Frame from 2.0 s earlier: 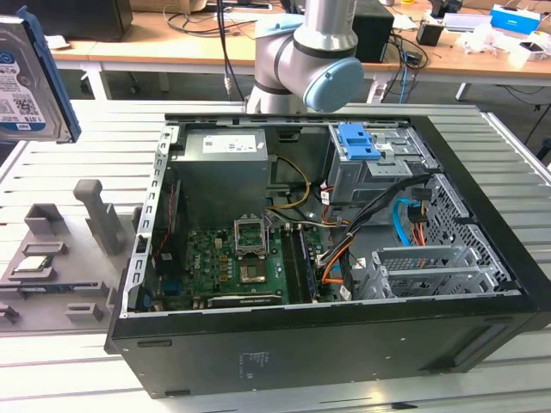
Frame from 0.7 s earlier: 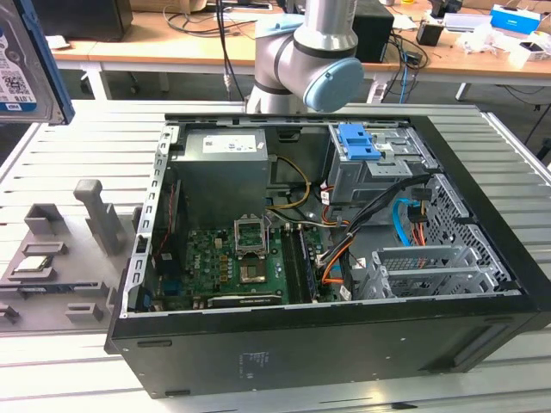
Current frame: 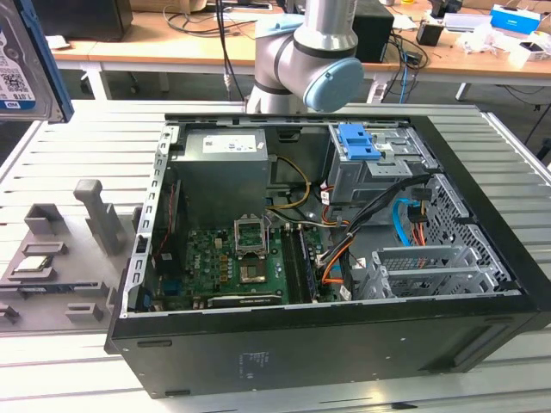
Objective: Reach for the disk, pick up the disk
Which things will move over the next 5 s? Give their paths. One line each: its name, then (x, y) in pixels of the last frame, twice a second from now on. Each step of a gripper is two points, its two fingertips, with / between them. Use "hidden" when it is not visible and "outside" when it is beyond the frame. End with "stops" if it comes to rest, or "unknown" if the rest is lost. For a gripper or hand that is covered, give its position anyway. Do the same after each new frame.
hard disk in blue caddy: (1, 59) (6, 59) (13, 59) (25, 59) (37, 59) (53, 59) (84, 58) (130, 58) (164, 58) (180, 58) (199, 58)
black Robotiq gripper: outside outside outside outside outside outside (40, 34)/(48, 27) (94, 34)/(100, 27) (132, 35)/(136, 28) (150, 35)/(154, 28) (169, 35)/(173, 28)

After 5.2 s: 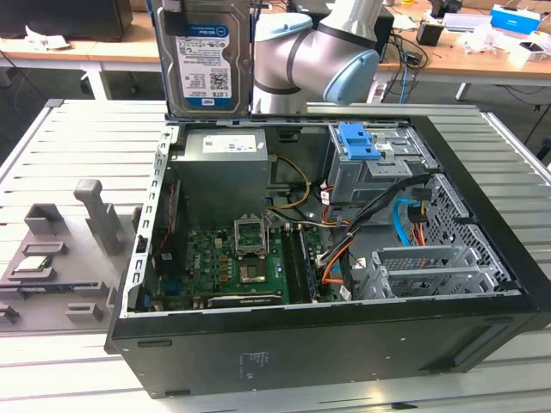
hard disk in blue caddy: (207, 58) (223, 58) (240, 58) (253, 58) (263, 58) (274, 59) (285, 59) (290, 61) (292, 65) (293, 69) (294, 72)
black Robotiq gripper: (177, 35)/(181, 28) (195, 36)/(198, 28) (213, 36)/(215, 28) (228, 36)/(229, 29) (240, 36)/(241, 29) (252, 37)/(252, 29) (264, 37)/(264, 29) (269, 40)/(269, 32) (270, 43)/(270, 36) (271, 47)/(271, 39) (272, 50)/(272, 42)

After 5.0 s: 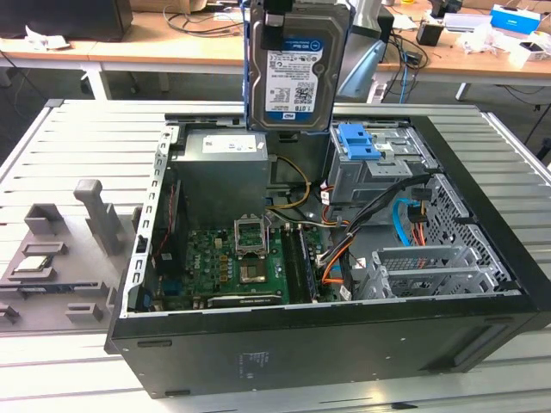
hard disk in blue caddy: (294, 72) (296, 75) (297, 79) (299, 82) (300, 85) (302, 89) (303, 92) (306, 98) (307, 101) (308, 105) (310, 109)
black Robotiq gripper: (272, 50)/(272, 42) (273, 53)/(273, 44) (274, 56)/(274, 47) (275, 59)/(275, 50) (276, 62)/(276, 54) (277, 66)/(277, 57) (278, 70)/(278, 61) (280, 76)/(280, 66) (280, 79)/(280, 69) (281, 83)/(281, 73) (282, 87)/(282, 77)

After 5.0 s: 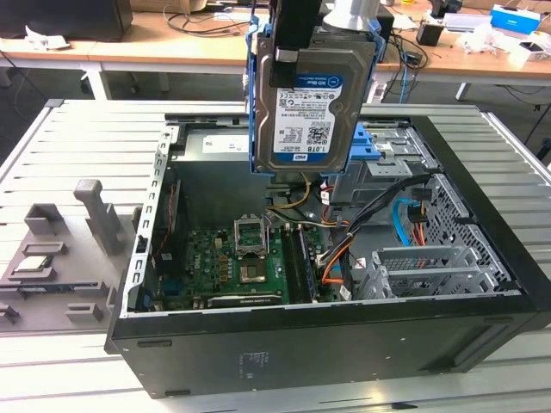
hard disk in blue caddy: (310, 109) (311, 114) (313, 118) (314, 123) (316, 128) (318, 134) (319, 139) (321, 145) (323, 150) (325, 156) (328, 162)
black Robotiq gripper: (282, 87)/(282, 77) (284, 92)/(284, 81) (285, 97)/(285, 86) (286, 102)/(286, 90) (287, 107)/(287, 96) (288, 113)/(288, 101) (290, 118)/(289, 106) (291, 124)/(290, 112) (293, 130)/(292, 118) (294, 137)/(293, 124) (296, 143)/(295, 130)

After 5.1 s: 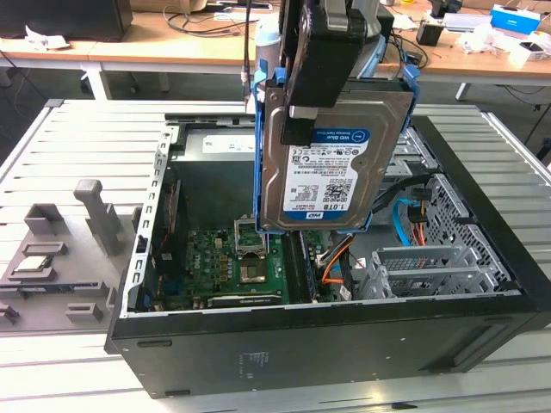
hard disk in blue caddy: (328, 163) (331, 171) (337, 177) (346, 182) (367, 182) (387, 182) (405, 182) (419, 182) (432, 182) (454, 182) (466, 182)
black Robotiq gripper: (296, 145)/(295, 131) (298, 153)/(297, 139) (304, 160)/(303, 145) (313, 165)/(311, 150) (338, 165)/(334, 150) (361, 164)/(357, 150) (382, 164)/(376, 150) (397, 164)/(391, 150) (412, 164)/(405, 150) (438, 164)/(429, 150) (452, 165)/(443, 151)

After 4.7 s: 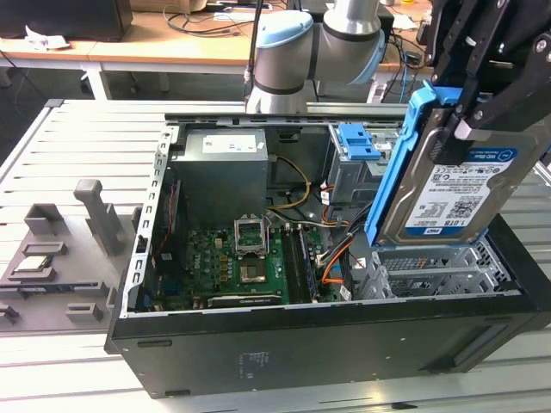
hard disk in blue caddy: (462, 182) (468, 183) (474, 184) (476, 184) (475, 186) (473, 188) (472, 191) (471, 195) (472, 196) (473, 198) (471, 201)
black Robotiq gripper: (448, 164)/(439, 150) (454, 166)/(445, 151) (461, 167)/(451, 153) (463, 168)/(452, 154) (462, 169)/(452, 155) (460, 173)/(451, 158) (459, 176)/(450, 161) (459, 179)/(449, 165) (460, 181)/(451, 166) (461, 183)/(451, 168) (459, 186)/(449, 171)

